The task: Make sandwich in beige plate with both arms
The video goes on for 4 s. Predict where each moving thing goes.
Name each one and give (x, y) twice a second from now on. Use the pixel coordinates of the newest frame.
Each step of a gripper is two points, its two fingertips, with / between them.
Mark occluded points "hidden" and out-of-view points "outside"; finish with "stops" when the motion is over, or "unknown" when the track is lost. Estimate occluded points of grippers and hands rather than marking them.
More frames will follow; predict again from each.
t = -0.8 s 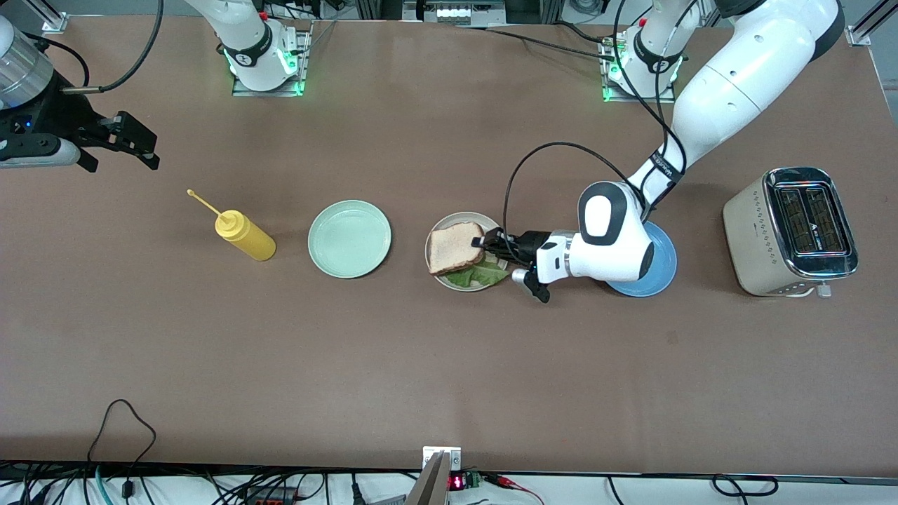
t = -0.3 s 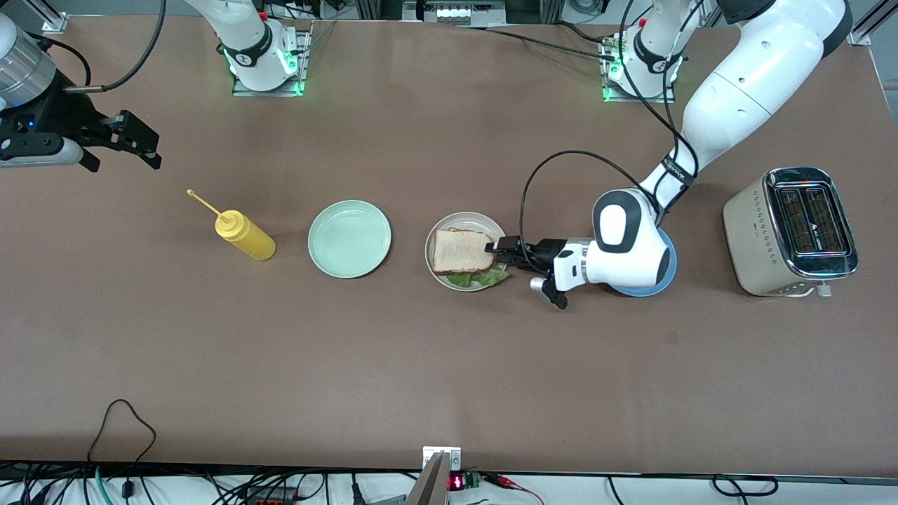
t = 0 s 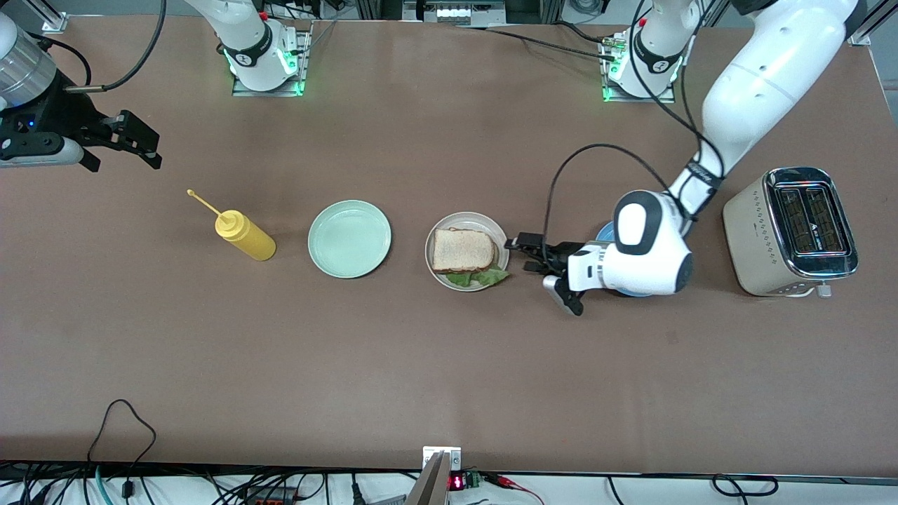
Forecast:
robot's left gripper: (507, 245)/(524, 265) (568, 231)/(592, 259) (625, 213)/(660, 241) (695, 191)/(742, 217) (733, 193)/(792, 206) (739, 180)/(796, 183) (737, 161)/(796, 165) stops

